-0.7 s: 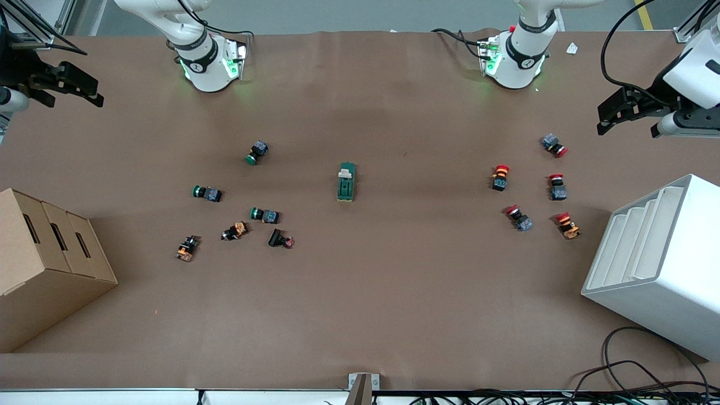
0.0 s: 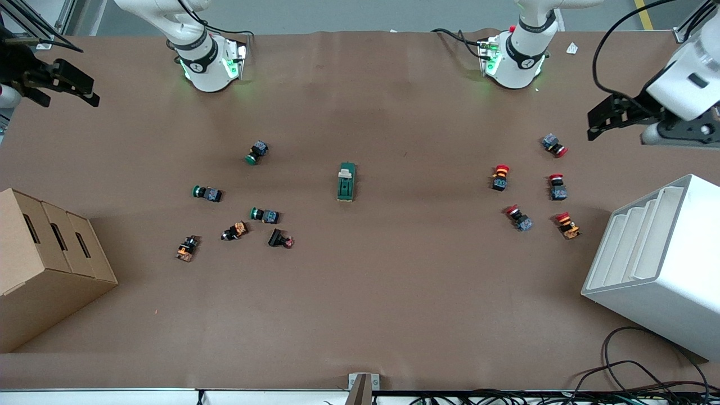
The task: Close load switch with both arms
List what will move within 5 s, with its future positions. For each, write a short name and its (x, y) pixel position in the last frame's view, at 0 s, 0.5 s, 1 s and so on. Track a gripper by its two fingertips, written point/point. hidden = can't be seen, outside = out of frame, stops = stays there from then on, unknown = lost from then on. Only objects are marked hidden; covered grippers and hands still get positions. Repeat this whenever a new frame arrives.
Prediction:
robot's left gripper: (590, 137)/(640, 140) (524, 160)/(571, 165) (429, 173)/(472, 172) (355, 175)/(388, 171) (329, 158)/(358, 151) (333, 159)/(360, 153) (332, 168)/(360, 165) (334, 173)/(361, 172) stops
robot's right gripper: (51, 103)/(97, 102) (51, 103)/(96, 102) (50, 102)/(96, 102) (50, 102)/(96, 102) (51, 104)/(96, 104) (81, 147)/(122, 147) (162, 161)/(197, 172) (261, 165)/(288, 182) (316, 159)/(339, 177) (332, 159)/(352, 177) (341, 165)/(361, 183)

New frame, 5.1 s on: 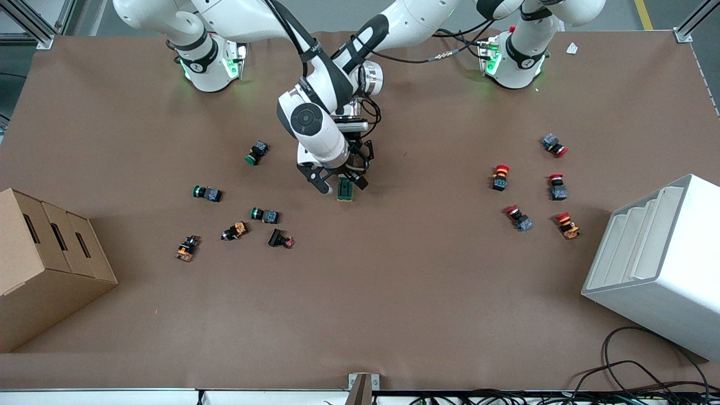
robot's left gripper: (337, 175)/(364, 174) (338, 175)/(365, 174) (338, 175)/(365, 174) (338, 176)/(365, 174) (340, 177)/(367, 175) (333, 167)/(364, 161) (352, 184)/(388, 174) (419, 207)/(460, 195) (498, 195)/(543, 184) (564, 167)/(613, 163) (582, 144)/(630, 142)
robot's right gripper: (343, 167)/(362, 185) (344, 183)/(363, 202) (345, 193)/(364, 212) (345, 195)/(364, 214) (330, 209)/(350, 228) (241, 222)/(270, 234) (132, 214)/(169, 214) (68, 185)/(110, 185) (48, 183)/(91, 184) (54, 181)/(97, 181) (47, 156)/(91, 156)

